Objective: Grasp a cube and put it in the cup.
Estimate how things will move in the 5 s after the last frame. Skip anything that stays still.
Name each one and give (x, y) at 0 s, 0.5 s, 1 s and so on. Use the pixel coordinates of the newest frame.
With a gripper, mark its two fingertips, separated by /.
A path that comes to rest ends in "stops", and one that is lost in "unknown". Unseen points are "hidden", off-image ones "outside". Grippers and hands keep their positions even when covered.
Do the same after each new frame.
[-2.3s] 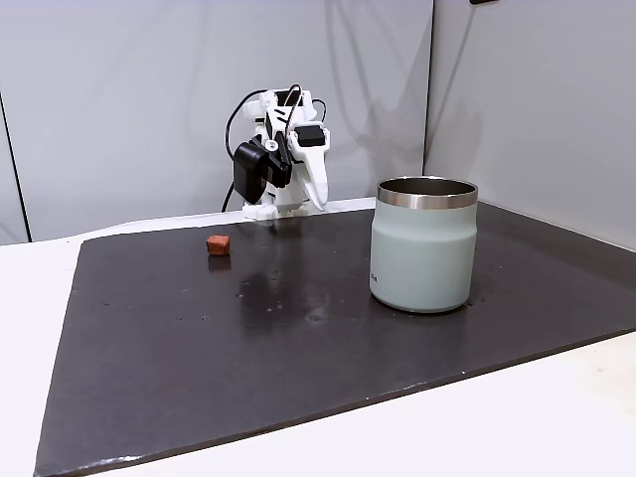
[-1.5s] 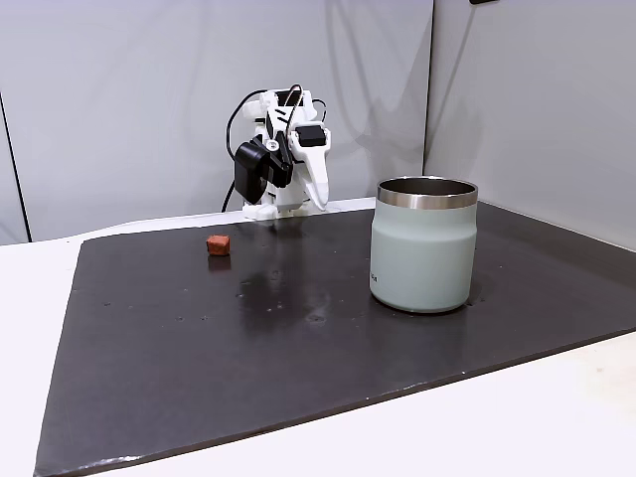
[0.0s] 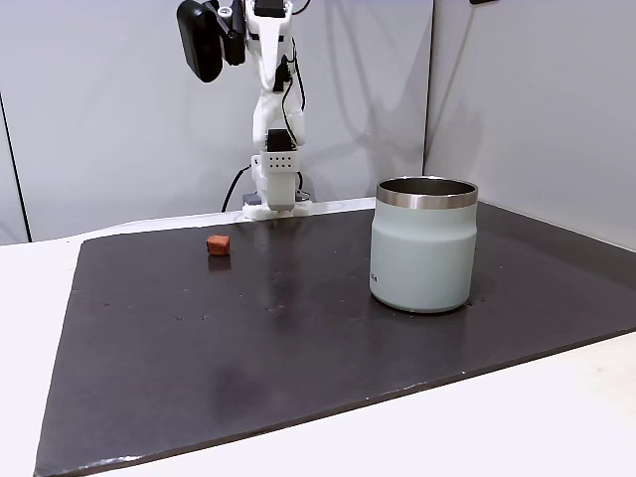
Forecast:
gripper: (270, 89)/(270, 89) (235, 107)/(235, 107) (225, 155)/(225, 155) (227, 169)/(227, 169) (228, 175)/(228, 175) (212, 184)/(212, 184) (214, 195)/(204, 207) (217, 213)/(206, 229) (226, 230)/(217, 250) (234, 240)/(227, 262) (232, 238)/(227, 260)

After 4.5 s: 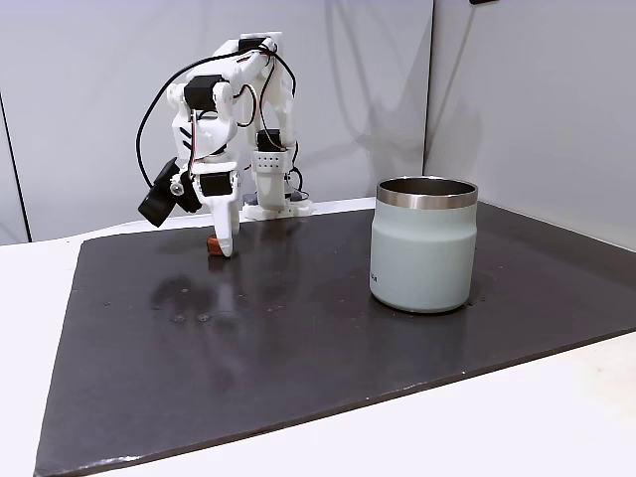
red-brown cube: (219, 245) (219, 243) (217, 240) (216, 236) (219, 217) (243, 160) (262, 110) (294, 80) (337, 87) (377, 104) (416, 120)
gripper: (234, 240)/(227, 262) (232, 238)/(227, 260) (225, 239)/(219, 257) (224, 239)/(221, 246) (227, 225)/(225, 230) (252, 175)/(251, 175) (273, 121)/(273, 115) (306, 93)/(308, 85) (351, 101)/(355, 94) (384, 120)/(388, 115) (430, 133)/(435, 126)

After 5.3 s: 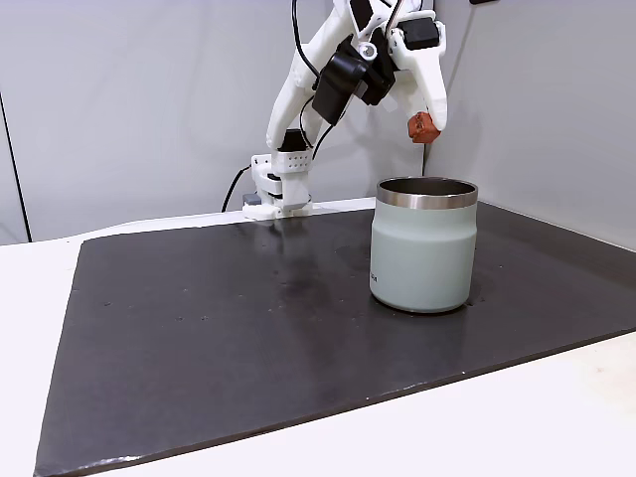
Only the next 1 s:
gripper: (435, 140)/(440, 133) (430, 140)/(445, 121) (434, 140)/(451, 121)

